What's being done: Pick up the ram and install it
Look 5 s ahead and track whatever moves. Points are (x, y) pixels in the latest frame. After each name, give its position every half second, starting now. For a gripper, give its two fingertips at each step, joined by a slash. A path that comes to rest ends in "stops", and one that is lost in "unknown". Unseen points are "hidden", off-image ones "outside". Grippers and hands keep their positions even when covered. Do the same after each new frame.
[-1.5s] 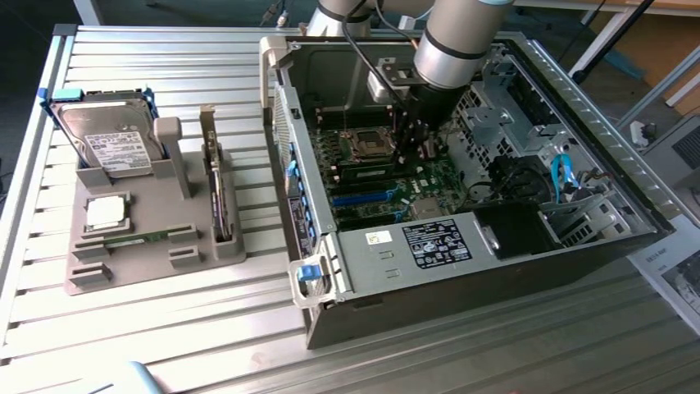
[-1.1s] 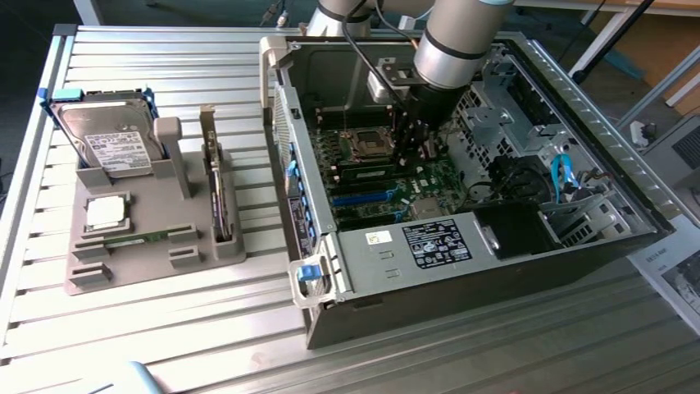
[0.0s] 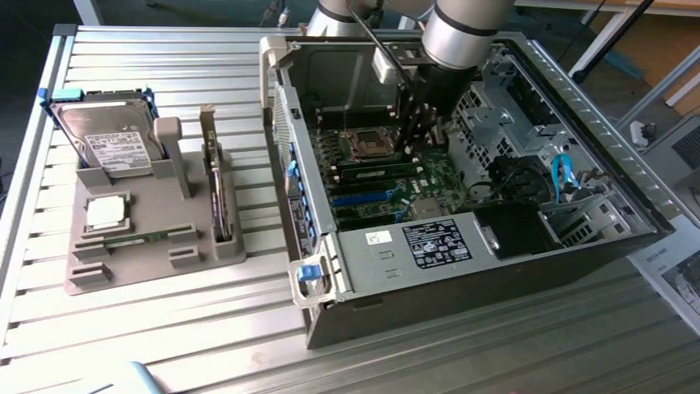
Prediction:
black robot gripper: (402, 155)/(405, 160) (406, 147)/(408, 152) (411, 138)/(413, 142) (416, 128)/(418, 133) (422, 118)/(424, 122) (427, 111)/(429, 115) stops

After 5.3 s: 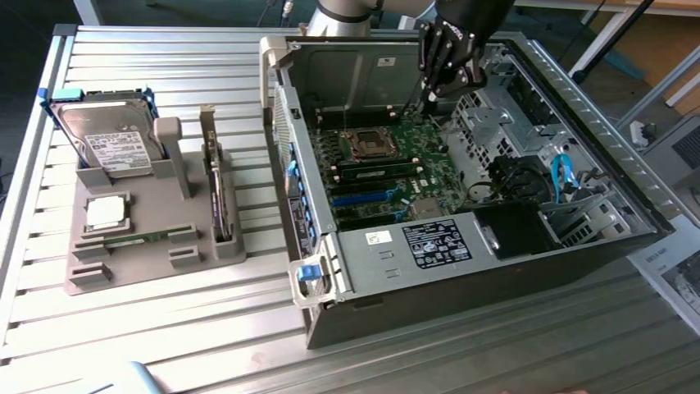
black robot gripper: (425, 108)/(428, 113) (423, 114)/(425, 118) (421, 119)/(423, 123) (418, 124)/(420, 128) (416, 129)/(418, 133) (414, 133)/(416, 138) (412, 138)/(414, 142) (410, 142)/(412, 146) (408, 145)/(411, 149) (407, 148)/(409, 152) (406, 150)/(408, 154)

